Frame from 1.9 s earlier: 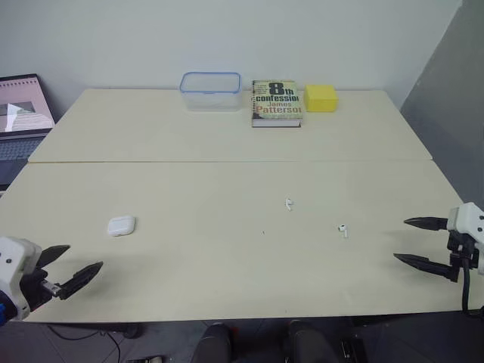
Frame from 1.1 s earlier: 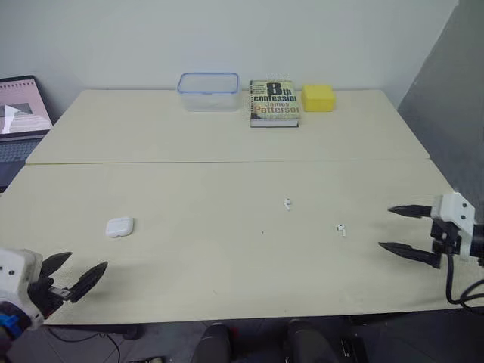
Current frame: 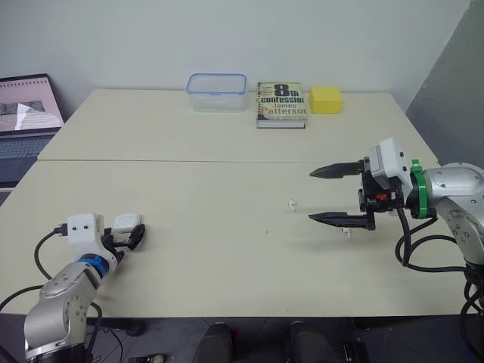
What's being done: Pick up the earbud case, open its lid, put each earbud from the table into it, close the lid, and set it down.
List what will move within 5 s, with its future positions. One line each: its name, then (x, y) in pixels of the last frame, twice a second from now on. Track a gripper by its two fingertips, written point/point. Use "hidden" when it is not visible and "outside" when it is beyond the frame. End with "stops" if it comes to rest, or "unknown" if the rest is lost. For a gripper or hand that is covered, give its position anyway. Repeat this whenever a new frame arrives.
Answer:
white earbud case: (126, 223) (162, 226) (197, 228) (251, 233) (268, 233) (270, 233) (271, 233) (281, 234) (295, 235) (290, 235) (289, 235)
left gripper: (113, 228)/(144, 225) (150, 226)/(176, 231) (187, 223)/(208, 236) (246, 220)/(258, 246) (265, 219)/(271, 250) (269, 217)/(275, 252) (271, 214)/(279, 253) (267, 216)/(276, 255) (264, 220)/(274, 254) (278, 216)/(288, 250) (282, 223)/(289, 244)
right gripper: (309, 175)/(309, 216) (310, 184)/(308, 222) (311, 193)/(307, 229) (293, 225)/(285, 244) (278, 232)/(268, 247) (275, 233)/(266, 246) (275, 233)/(266, 244) (285, 232)/(278, 244) (297, 228)/(295, 244) (293, 228)/(292, 244) (291, 227)/(290, 244)

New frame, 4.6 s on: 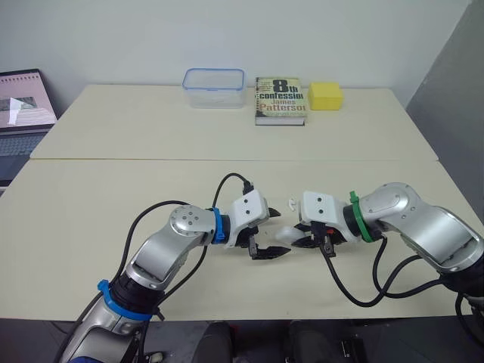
white earbud case: (290, 235) (289, 235) (290, 236) (281, 233) (278, 234) (275, 236) (260, 212) (242, 195) (224, 183) stops
left gripper: (281, 215)/(291, 250) (282, 225)/(288, 243) (281, 228)/(288, 243) (274, 228)/(281, 242) (270, 232)/(278, 245) (267, 235)/(275, 247) (252, 216)/(262, 225) (236, 202)/(248, 207) (220, 190)/(232, 194) stops
right gripper: (292, 228)/(291, 244) (291, 227)/(290, 244) (290, 225)/(290, 248) (302, 209)/(307, 245) (289, 205)/(292, 241) (276, 200)/(278, 237) (301, 183)/(295, 218) (342, 191)/(330, 225) (393, 215)/(377, 249) (332, 194)/(310, 218) (293, 193)/(281, 203)

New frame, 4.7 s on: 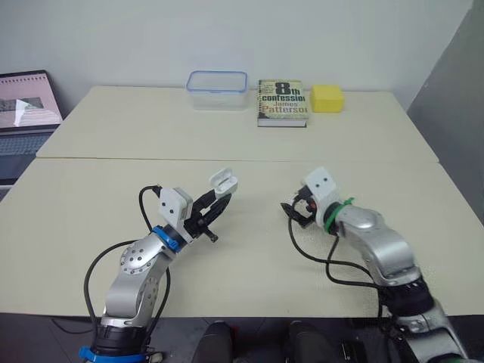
white earbud case: (224, 183) (225, 185) (227, 188) (228, 195) (228, 197) (228, 198) (230, 201) (231, 203) (234, 200) (242, 189) (245, 186)
white earbud: (291, 204) hidden hidden (352, 266) (366, 274) (368, 276) (369, 277) (368, 276) (343, 257) (262, 187) (242, 176)
left gripper: (219, 190)/(231, 194) (219, 191)/(232, 195) (222, 195)/(234, 199) (223, 201)/(235, 206) (222, 204)/(234, 208) (223, 205)/(235, 210) (224, 208)/(236, 212) (226, 209)/(238, 214) (229, 206)/(242, 210) (237, 196)/(250, 200) (241, 193)/(254, 197)
right gripper: (301, 189)/(281, 203) (288, 196)/(281, 203) (308, 229)/(306, 239) (343, 262)/(346, 273) (351, 262)/(360, 282) (352, 259)/(362, 285) (359, 262)/(364, 286) (363, 266)/(363, 285) (338, 252)/(337, 263) (260, 182)/(255, 192) (242, 171)/(236, 179)

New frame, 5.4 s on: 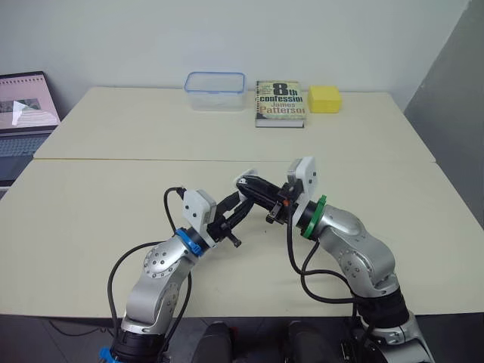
white earbud case: (247, 185) (248, 185) (249, 184) (248, 186) (248, 188) (249, 190) (249, 191) (249, 193) (247, 196) (248, 200) (251, 205)
white earbud: (243, 181) (244, 185) (247, 189) (246, 191) (246, 193) (247, 194) (247, 195) (247, 198) (246, 200) (247, 204) (249, 209)
white earbud: hidden hidden hidden (345, 231) (345, 231) (345, 231) (347, 231) (351, 251) (368, 267) (379, 270) (380, 270)
left gripper: (242, 191)/(255, 197) (243, 192)/(256, 197) (243, 190)/(256, 195) (242, 193)/(255, 198) (242, 195)/(255, 200) (243, 196)/(256, 201) (243, 197)/(256, 202) (244, 199)/(256, 204) (242, 202)/(254, 207) (243, 206)/(255, 211) (245, 210)/(257, 216)
right gripper: (242, 176)/(236, 185) (250, 177)/(242, 188) (294, 181)/(277, 201) (365, 216)/(337, 236) (386, 235)/(356, 254) (375, 230)/(350, 246) (355, 228)/(338, 236) (348, 246)/(342, 254) (361, 262)/(363, 274) (374, 260)/(378, 279) (379, 255)/(382, 280)

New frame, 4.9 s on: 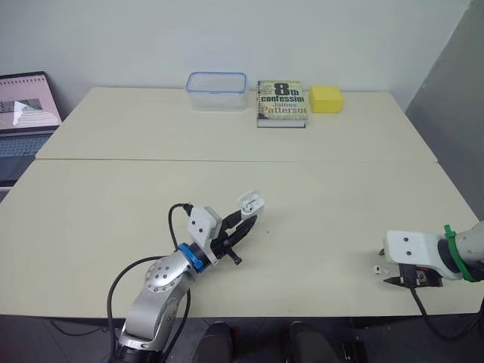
white earbud case: (250, 205) (252, 206) (252, 206) (253, 200) (255, 197) (255, 195) (256, 196) (254, 195) (272, 210) (289, 225) (294, 236)
white earbud: (249, 209) (250, 209) (250, 209) (252, 204) (253, 201) (253, 200) (254, 201) (253, 200) (268, 214) (283, 227) hidden
white earbud: (380, 270) (380, 269) (375, 266) (294, 193) (256, 178) (262, 184) (262, 189) (261, 194) (279, 210) (297, 227) hidden
left gripper: (245, 210)/(257, 216) (247, 211)/(259, 217) (247, 211)/(259, 217) (248, 206)/(260, 211) (250, 202)/(262, 207) (249, 201)/(262, 206) (250, 202)/(262, 208) (249, 200)/(262, 206) (265, 213)/(276, 223) (280, 226)/(290, 240) (285, 232)/(294, 247)
right gripper: (379, 254)/(383, 281) (377, 261)/(376, 278) (371, 261)/(372, 271) (291, 186)/(287, 197) (256, 172)/(249, 181) (262, 178)/(256, 185) (262, 183)/(257, 192) (275, 180)/(252, 213) (283, 193)/(269, 213) (292, 206)/(286, 214) (291, 218)/(290, 222)

